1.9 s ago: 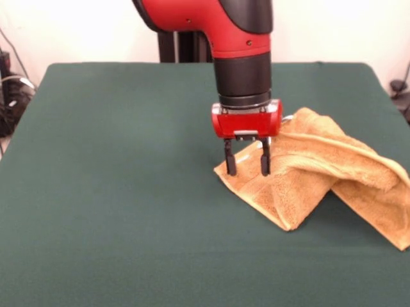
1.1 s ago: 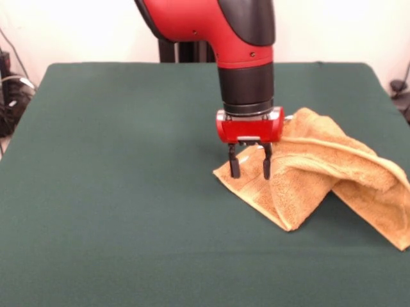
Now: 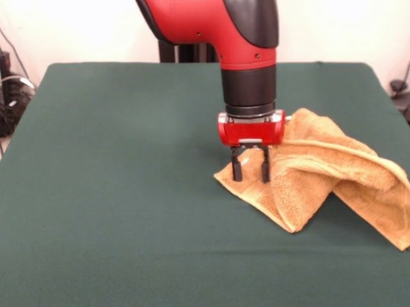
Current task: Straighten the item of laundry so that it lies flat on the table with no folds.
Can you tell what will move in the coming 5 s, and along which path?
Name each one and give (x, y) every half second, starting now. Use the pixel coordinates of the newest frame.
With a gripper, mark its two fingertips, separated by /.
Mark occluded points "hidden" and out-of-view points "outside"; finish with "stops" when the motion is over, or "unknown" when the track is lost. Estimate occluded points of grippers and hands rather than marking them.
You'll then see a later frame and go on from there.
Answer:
orange towel: (319, 175) (318, 178) (310, 180) (304, 182) stops
gripper: (270, 183)/(246, 183) (252, 189)/(252, 189) (250, 194)/(250, 194) (231, 192)/(231, 192) (189, 179)/(189, 179) (142, 167)/(142, 167) (117, 163)/(96, 161) (133, 158)/(95, 156) (175, 162)/(142, 161) (201, 164)/(169, 164) (218, 175)/(187, 175)

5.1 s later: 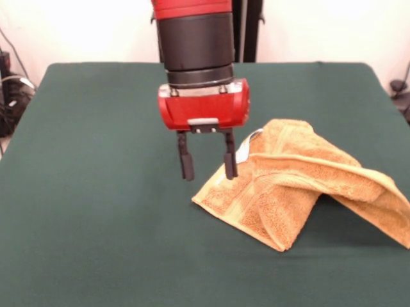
gripper: (232, 179)/(201, 180) (258, 189)/(228, 191) (273, 205)/(243, 207) (275, 212)/(248, 213) (268, 213)/(240, 213) (243, 177)/(212, 178) (214, 149)/(179, 150) (188, 157)/(155, 157) (184, 167)/(153, 166) (198, 170)/(166, 170) (211, 169)/(180, 169)

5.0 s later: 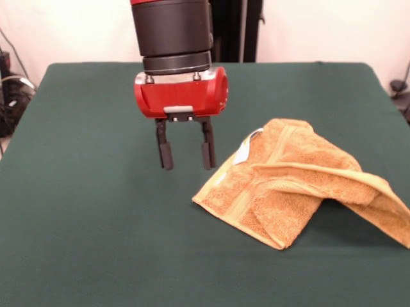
gripper: (207, 170)/(176, 170) (219, 171)/(188, 171) (243, 188)/(213, 189) (256, 209)/(229, 211) (252, 228)/(226, 228) (248, 237)/(222, 237) (235, 238)/(210, 238) (207, 197)/(181, 198) (194, 177)/(168, 177) (191, 176)/(165, 176) (194, 178)/(169, 177)

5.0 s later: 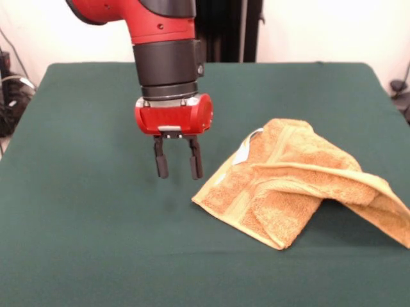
orange towel: (302, 184) (302, 184) (302, 184) (302, 184) (302, 184) (302, 184) (302, 184) (302, 184) (304, 185) (309, 192) (305, 202)
gripper: (198, 179)/(173, 178) (206, 179)/(183, 178) (212, 169)/(191, 169) (226, 165)/(204, 166) (233, 159)/(211, 161) (238, 160)/(216, 162) (262, 165)/(242, 169) (266, 167)/(245, 171) (260, 174)/(251, 176) (268, 191)/(268, 191) (273, 200)/(273, 200)

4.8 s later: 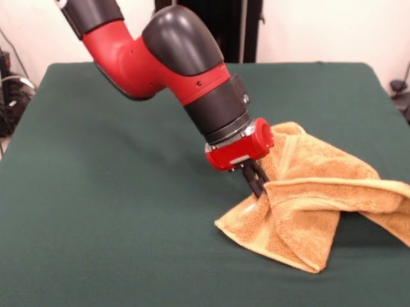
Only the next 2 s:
orange towel: (311, 195) (296, 212) (274, 233) (225, 250) (180, 251)
gripper: (272, 195)/(272, 195) (267, 205)/(267, 205) (233, 204)/(233, 204) (170, 197)/(170, 197) (112, 192)/(112, 192)

